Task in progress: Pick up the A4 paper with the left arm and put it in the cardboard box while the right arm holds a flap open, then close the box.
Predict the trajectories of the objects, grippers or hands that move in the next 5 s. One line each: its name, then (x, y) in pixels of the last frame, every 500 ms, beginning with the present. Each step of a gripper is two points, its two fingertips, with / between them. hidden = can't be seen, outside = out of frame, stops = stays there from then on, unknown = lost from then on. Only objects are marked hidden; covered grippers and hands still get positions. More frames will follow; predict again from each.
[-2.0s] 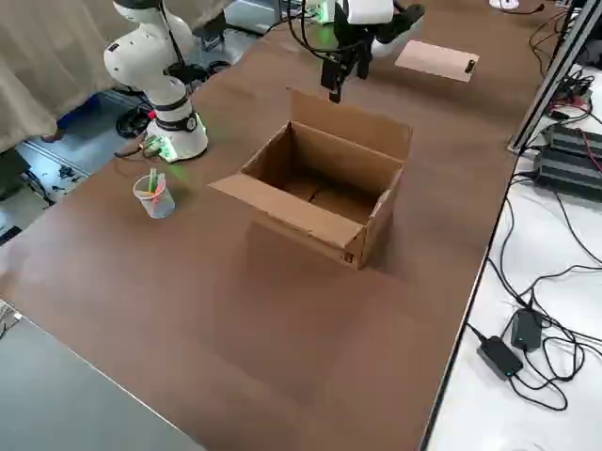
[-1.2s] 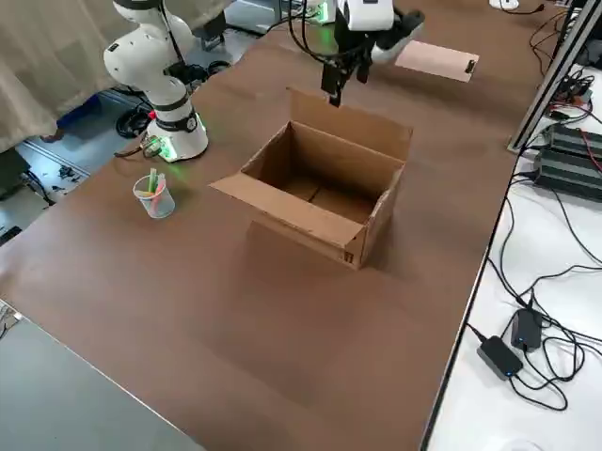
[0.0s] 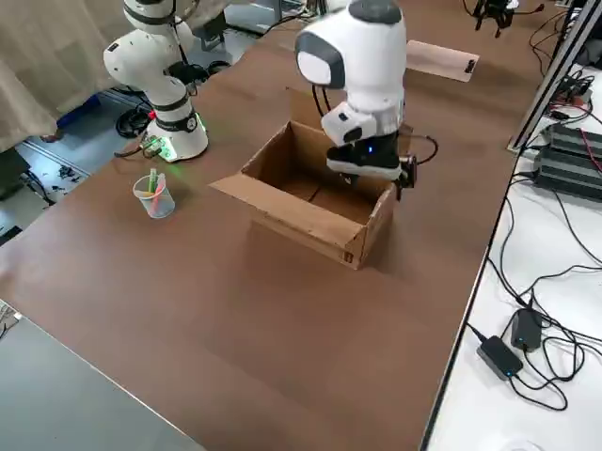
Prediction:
brown cardboard box: (320, 183) (320, 183) (320, 183) (320, 183) (322, 185) (332, 171) (346, 147) (361, 122) (371, 102) (381, 81) (387, 69)
white A4 paper: (436, 61) (436, 61) (436, 61) (436, 61) (436, 60) (439, 55) (443, 48) (448, 40) hidden hidden hidden
robot's left gripper: (496, 35)/(478, 29) (487, 55)/(467, 50) (484, 61)/(464, 56) (479, 68)/(460, 61) (476, 67)/(467, 64) (475, 66)/(468, 64) (477, 65)/(470, 63) (491, 40)/(484, 38) (505, 5)/(497, 4) outside outside
robot's right gripper: (357, 189)/(397, 196) (351, 212)/(389, 222) (354, 216)/(390, 228) (356, 221)/(390, 233) (368, 230)/(376, 233) (372, 231)/(373, 232) (385, 195)/(386, 195) (412, 145)/(413, 145) (418, 110)/(419, 110) (417, 90)/(419, 90) (420, 81)/(421, 82)

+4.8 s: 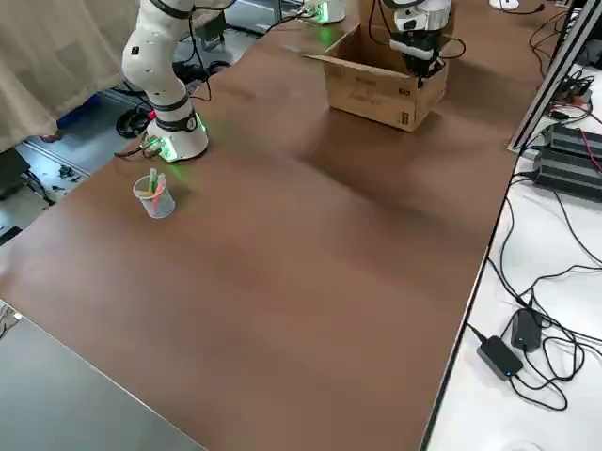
robot's left gripper: outside outside outside outside outside outside outside outside outside outside (439, 10)/(430, 9)
robot's right gripper: (419, 85)/(420, 85) (420, 82)/(421, 82) (421, 91)/(422, 92) (418, 90)/(433, 93) (414, 70)/(440, 75) (398, 24)/(429, 28) (390, 73)/(428, 77) (342, 120)/(376, 113) (328, 119)/(356, 104) (339, 131)/(367, 115) (330, 134)/(357, 118)

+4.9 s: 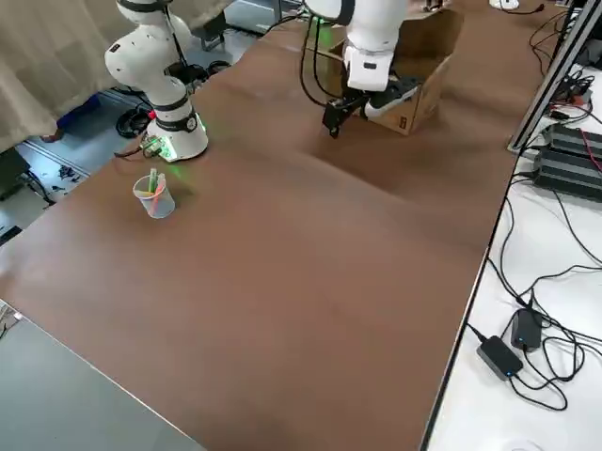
white A4 paper: (405, 9) (403, 25) (402, 34) (402, 40) (401, 46) (400, 52) (399, 58) (398, 63) (398, 67) stops
robot's left gripper: (439, 6)/(430, 6) (439, 22)/(430, 21) (436, 32)/(428, 32) (433, 39)/(425, 38) (434, 47)/(426, 46) (437, 51)/(429, 50) (433, 54)/(425, 53) (428, 58)/(422, 57) (431, 58)/(422, 56) outside outside
robot's right gripper: (335, 135)/(362, 118) (317, 130)/(342, 115) (321, 121)/(346, 107) (319, 120)/(344, 106) (327, 105)/(351, 90) (332, 107)/(352, 86) (328, 106)/(347, 86) (326, 106)/(345, 85) (320, 106)/(341, 84) (327, 98)/(345, 77) (339, 92)/(344, 86)

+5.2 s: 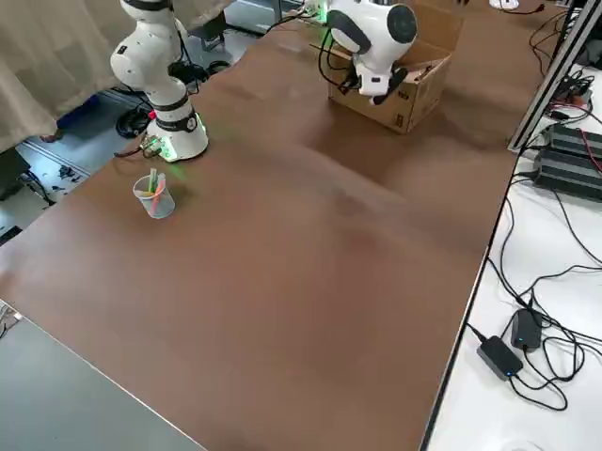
robot's left gripper: (466, 2)/(459, 0) (439, 31)/(437, 31) (424, 63)/(422, 62) (426, 63)/(424, 62) (447, 34)/(444, 33) outside outside outside outside outside outside
robot's right gripper: (347, 86)/(348, 85) (354, 85)/(354, 85) (366, 54)/(366, 54) (372, 49)/(372, 48) (377, 53)/(377, 53) (379, 56)/(379, 56) (380, 57)/(380, 57) (379, 58)/(380, 58) (379, 59)/(380, 59) (384, 56)/(386, 54) (390, 55)/(404, 42)

